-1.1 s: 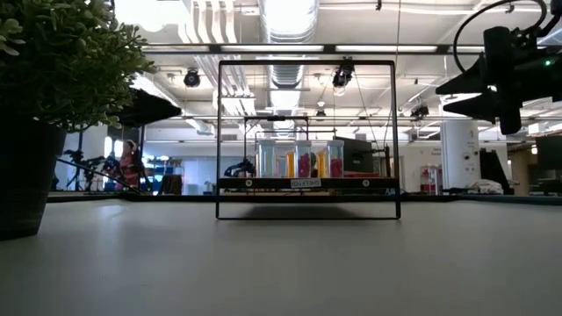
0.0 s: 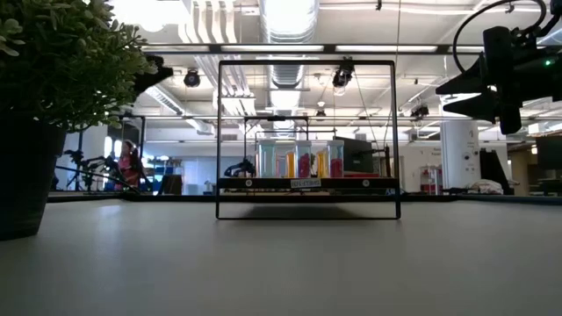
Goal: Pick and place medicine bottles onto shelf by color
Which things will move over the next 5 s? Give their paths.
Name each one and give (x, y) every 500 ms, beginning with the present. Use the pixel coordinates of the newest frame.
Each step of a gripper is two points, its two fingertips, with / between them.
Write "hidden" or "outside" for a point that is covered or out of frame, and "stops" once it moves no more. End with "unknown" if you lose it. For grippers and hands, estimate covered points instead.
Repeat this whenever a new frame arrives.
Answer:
robot's left gripper: (172, 63)/(165, 53) (148, 16)/(138, 1) (150, 50)/(140, 39) (153, 83)/(142, 74) (154, 86)/(142, 77) stops

